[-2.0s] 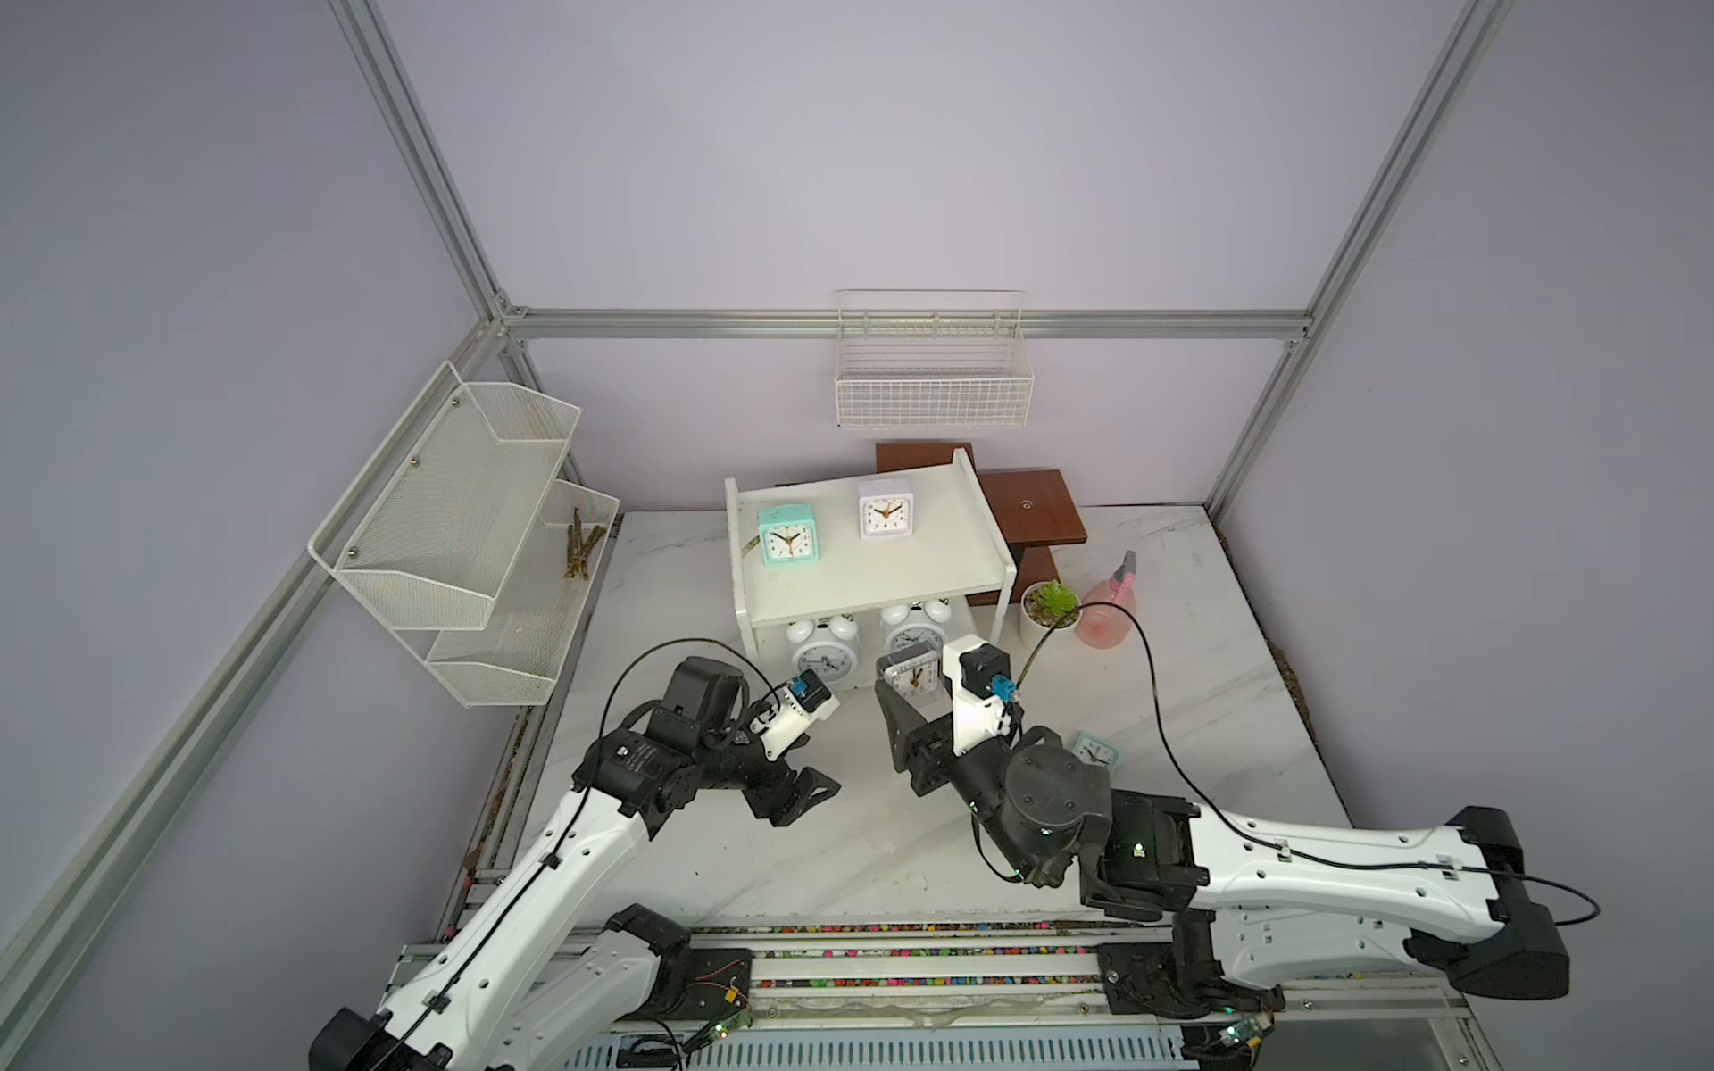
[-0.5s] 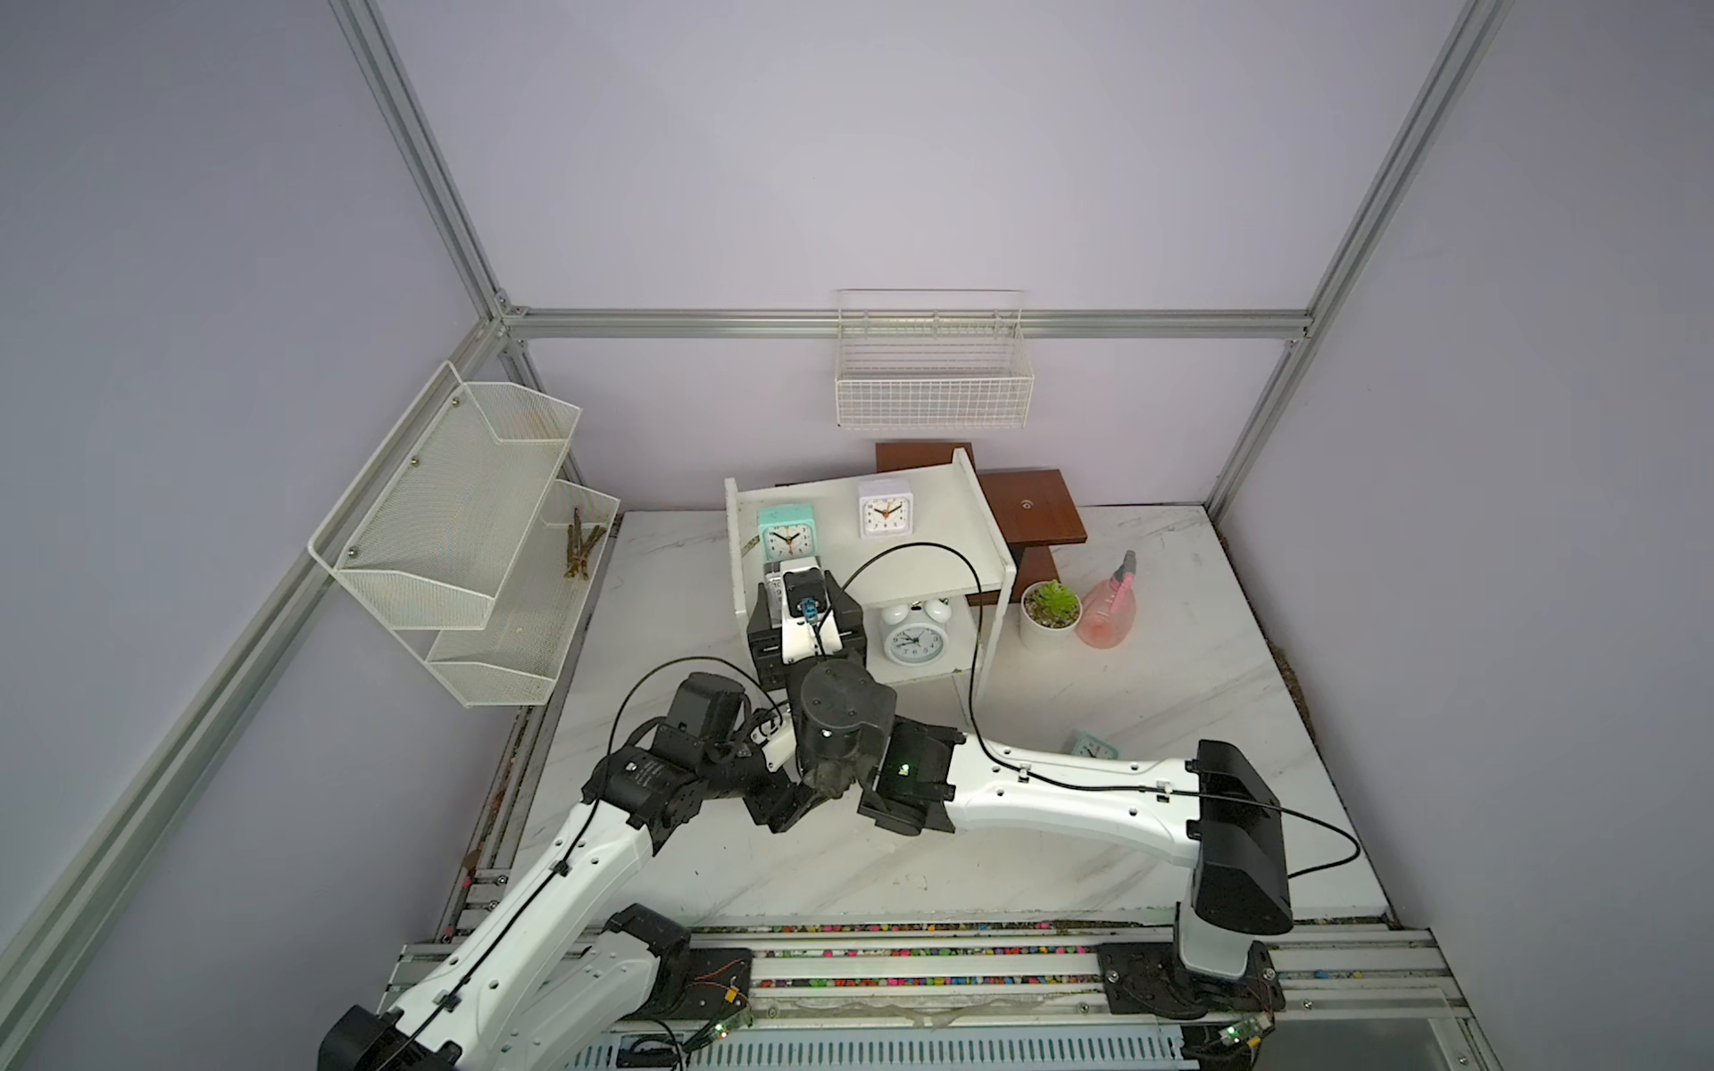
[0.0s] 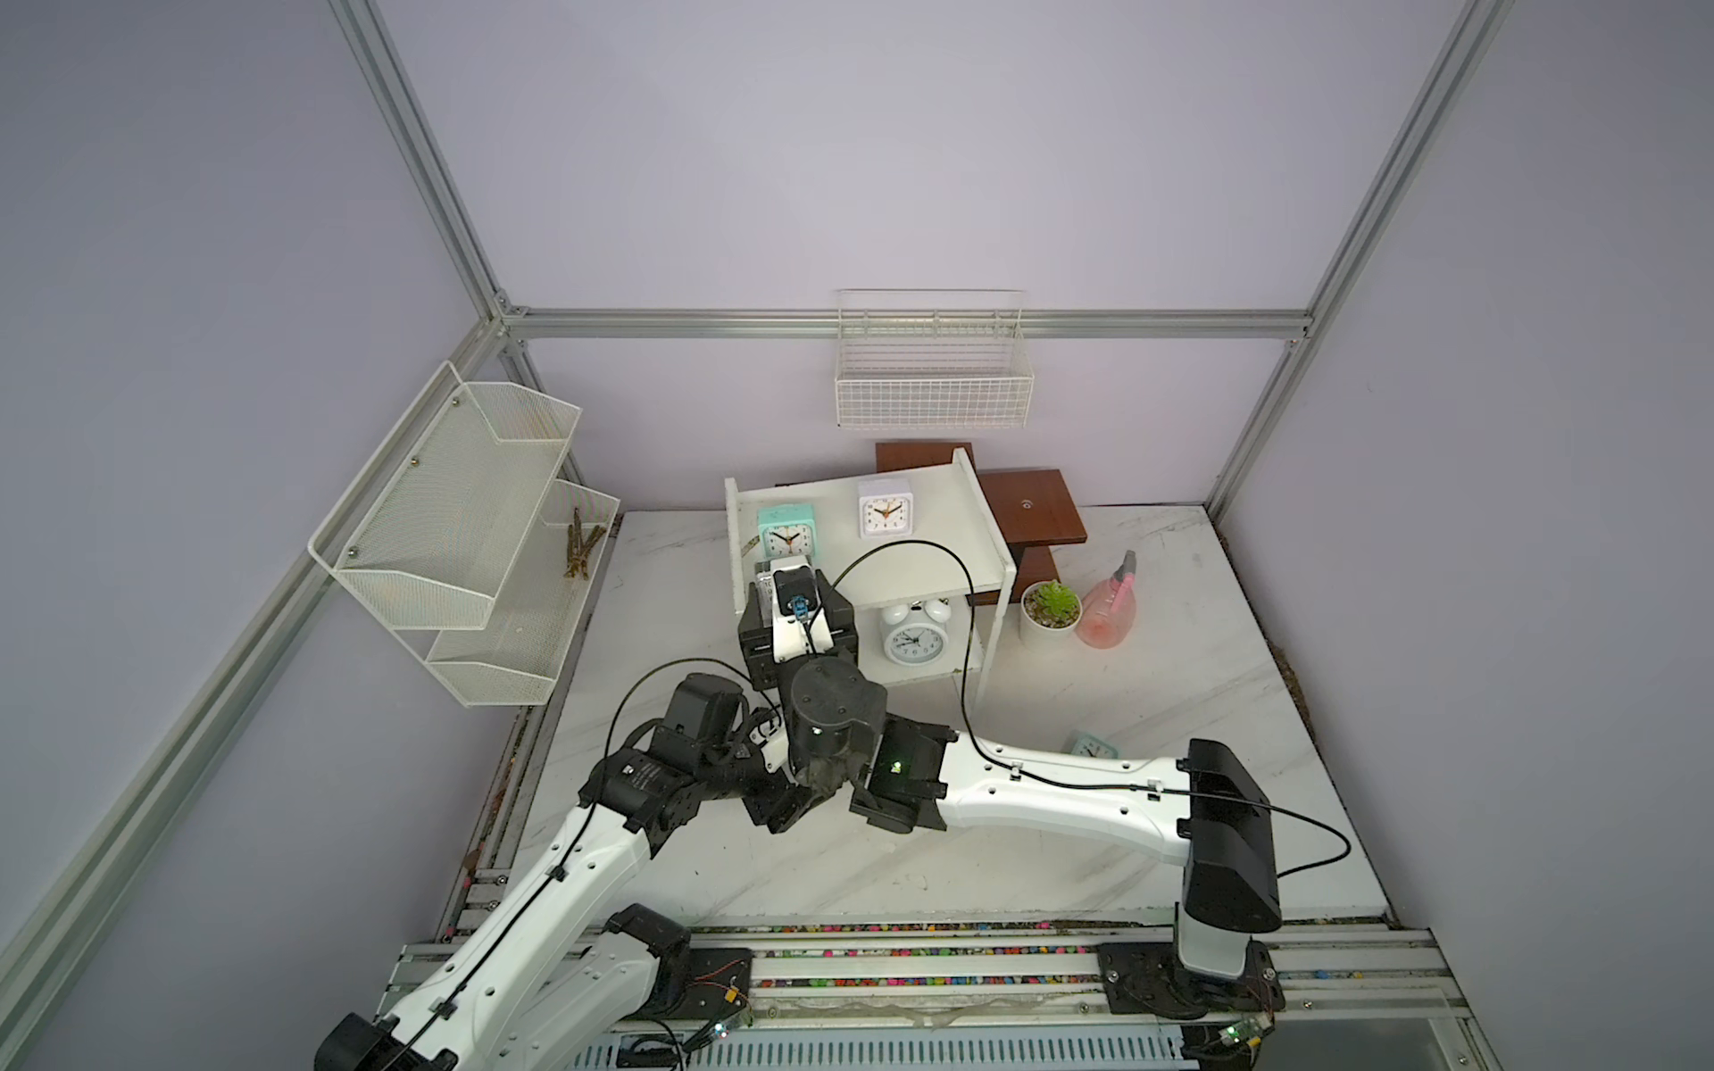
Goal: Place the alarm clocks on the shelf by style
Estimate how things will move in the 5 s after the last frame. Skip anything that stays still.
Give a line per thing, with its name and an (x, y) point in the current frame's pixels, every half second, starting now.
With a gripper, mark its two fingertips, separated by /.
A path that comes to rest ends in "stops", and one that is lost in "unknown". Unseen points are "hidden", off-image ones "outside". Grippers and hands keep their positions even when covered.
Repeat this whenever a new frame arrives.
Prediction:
teal square alarm clock: (1093, 758) (1093, 758) hidden hidden (1093, 758) hidden hidden hidden hidden (1007, 747) (946, 772)
robot's right gripper: (750, 589)/(809, 577) (741, 591)/(816, 575) (737, 593)/(832, 565) (853, 613)/(944, 591) (918, 738)/(995, 720) (1031, 749)/(1102, 768) (1058, 742)/(1123, 774) (1067, 747)/(1112, 768) (1062, 740)/(1104, 755) (1007, 748)/(1044, 747) (917, 787)/(950, 766)

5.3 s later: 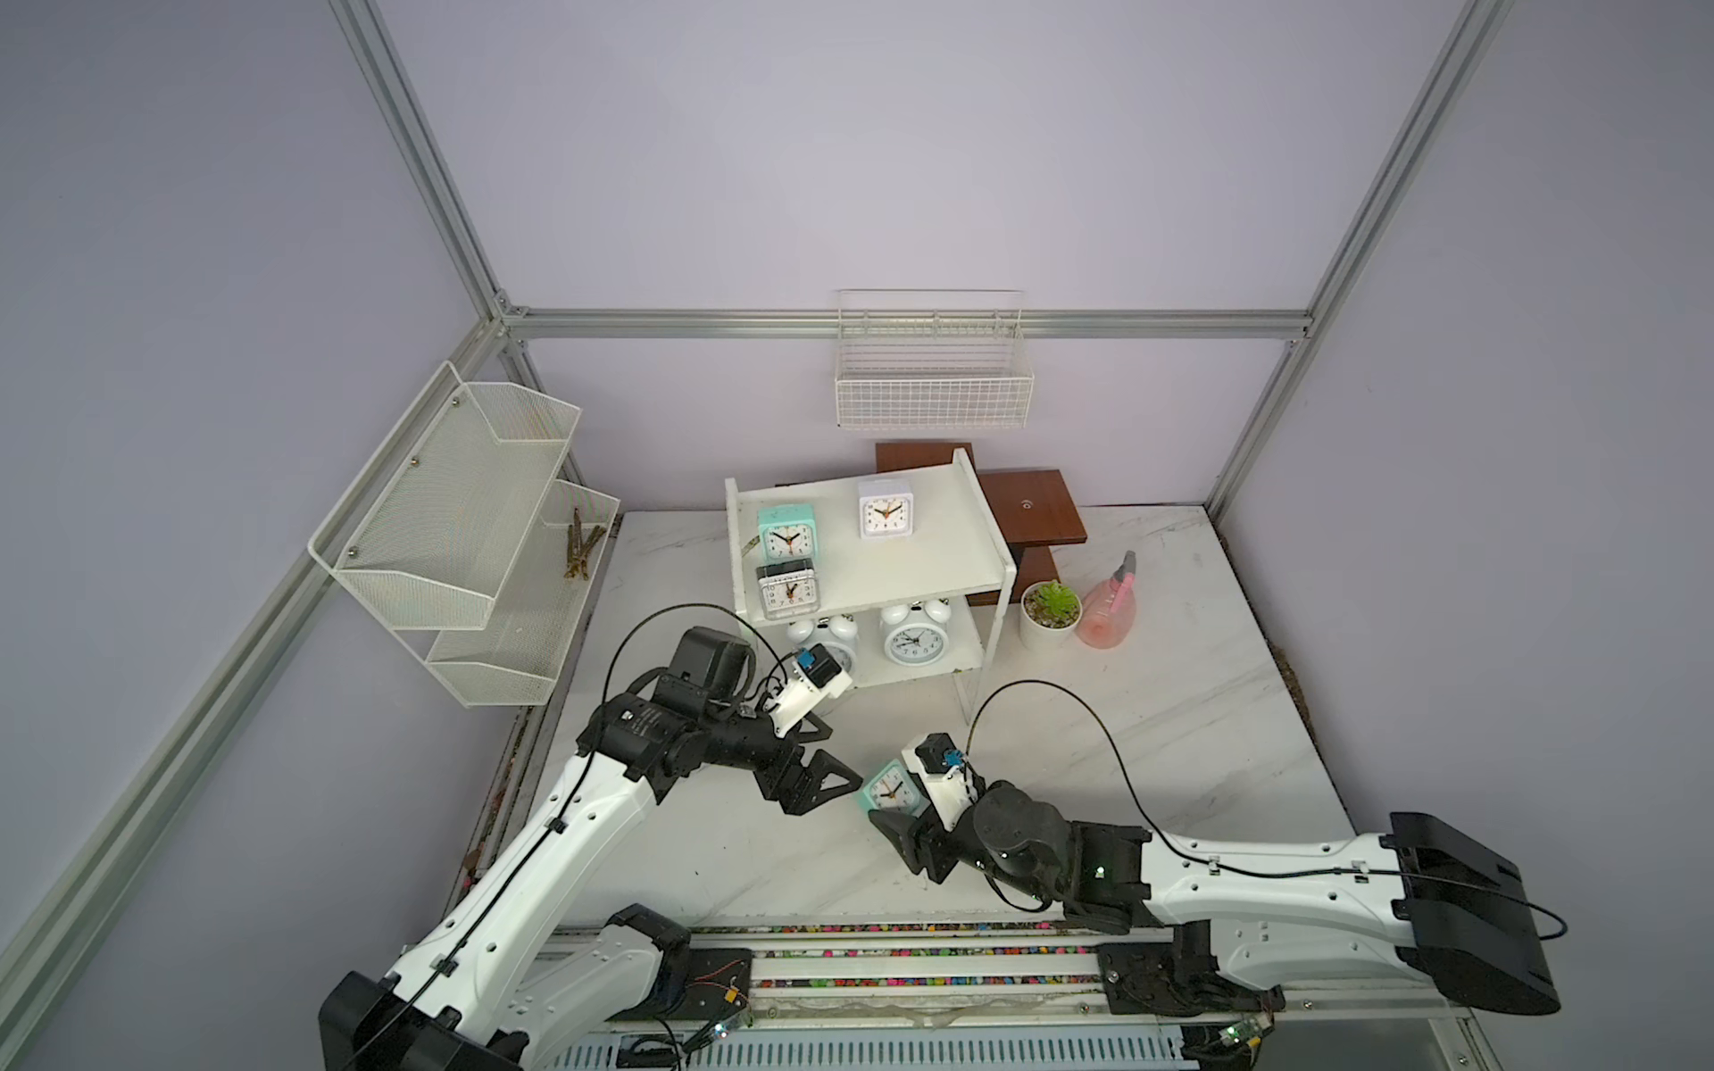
teal square alarm clock: (895, 793) (876, 800) (865, 787) (869, 779) (867, 775) (861, 769) (860, 767) (882, 744) (923, 677) (922, 607) (892, 567)
robot's left gripper: (830, 733)/(859, 781) (837, 743)/(863, 784) (844, 756)/(862, 786) (851, 774)/(860, 790) (849, 774)/(857, 789) (843, 769)/(852, 785) (843, 767)/(853, 784) (845, 743)/(867, 791) (838, 751)/(860, 810) stops
robot's right gripper: (873, 813)/(904, 779) (852, 823)/(885, 782) (845, 810)/(881, 772) (845, 799)/(883, 764) (841, 796)/(881, 762) (834, 790)/(874, 758) (835, 787)/(876, 756) (852, 783)/(893, 751) (903, 693)/(952, 672) (898, 610)/(953, 593) (865, 583)/(920, 569)

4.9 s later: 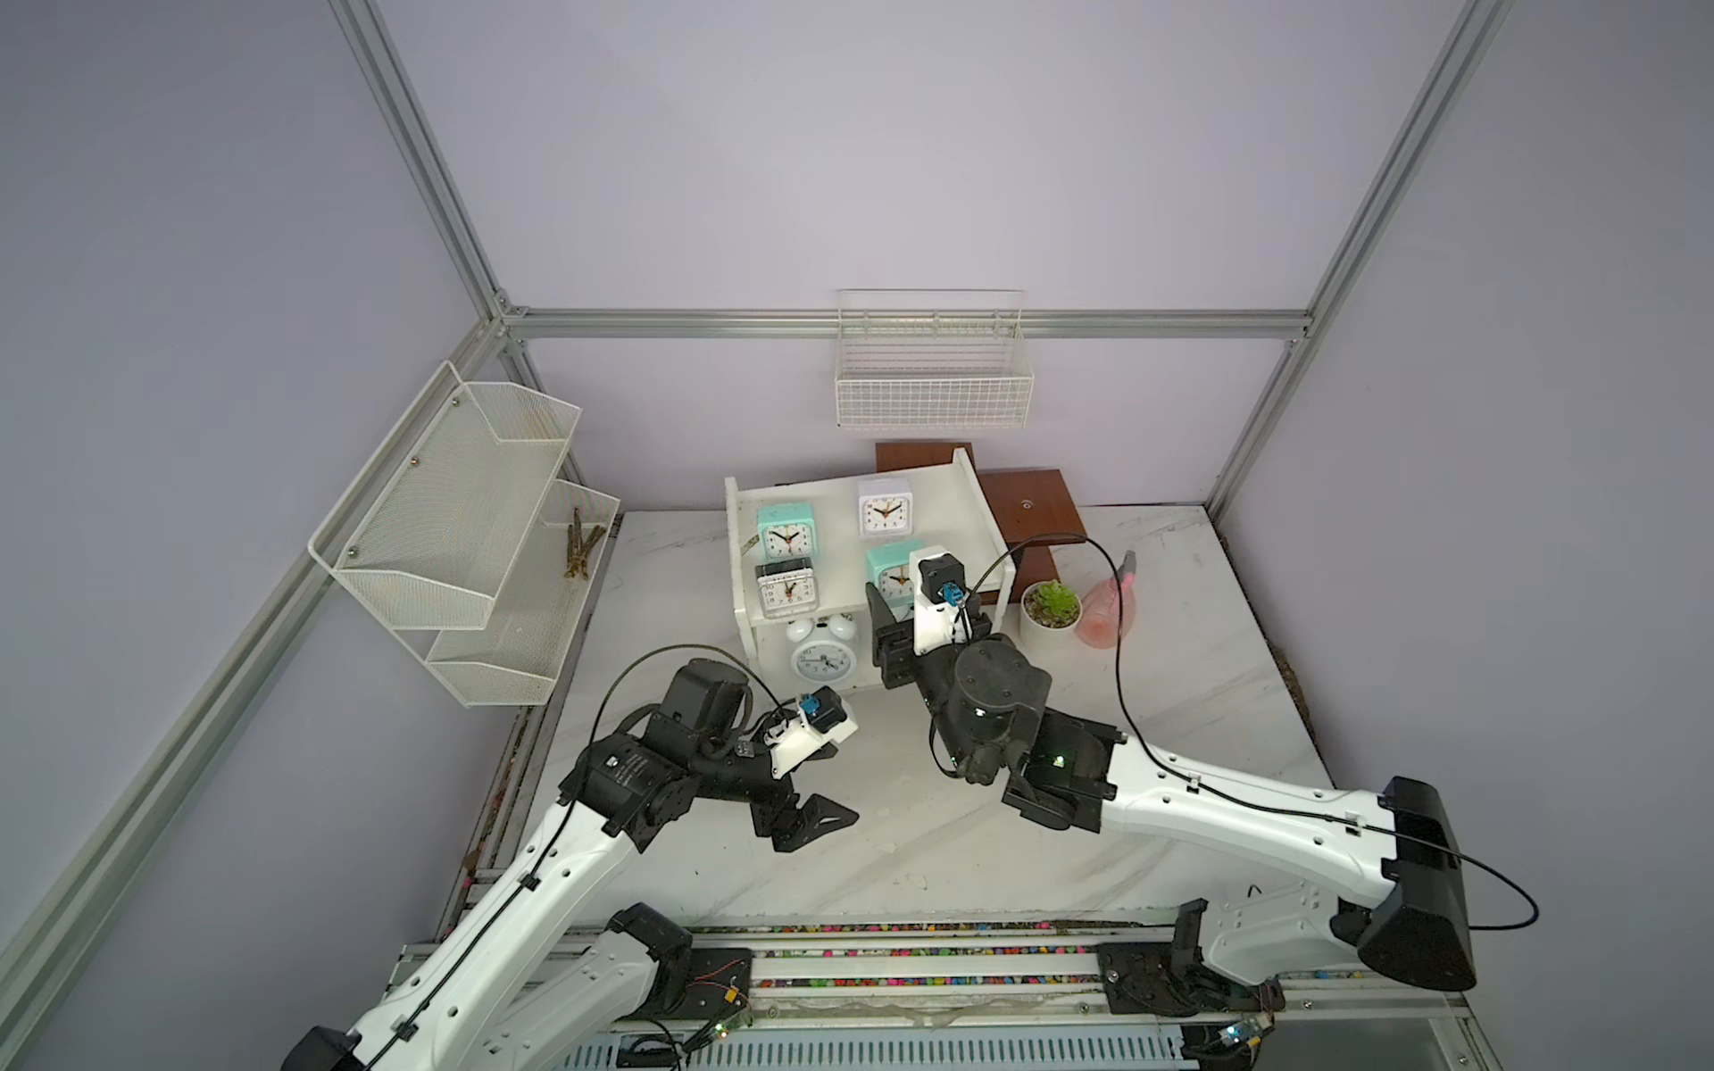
robot's left gripper: (835, 754)/(855, 817) (834, 759)/(854, 823) (833, 759)/(853, 823) (830, 761)/(851, 826) (809, 744)/(838, 810) (767, 718)/(806, 778) (713, 726)/(760, 774) (690, 716)/(748, 747) (668, 685)/(732, 697) (670, 669)/(737, 677) (656, 664)/(724, 665)
robot's right gripper: (869, 587)/(923, 572) (858, 576)/(913, 565) (852, 567)/(907, 559) (839, 568)/(913, 556) (901, 563)/(993, 546) (1065, 613)/(1154, 619) (1116, 661)/(1188, 685) (1104, 657)/(1170, 673) (1100, 630)/(1166, 640) stops

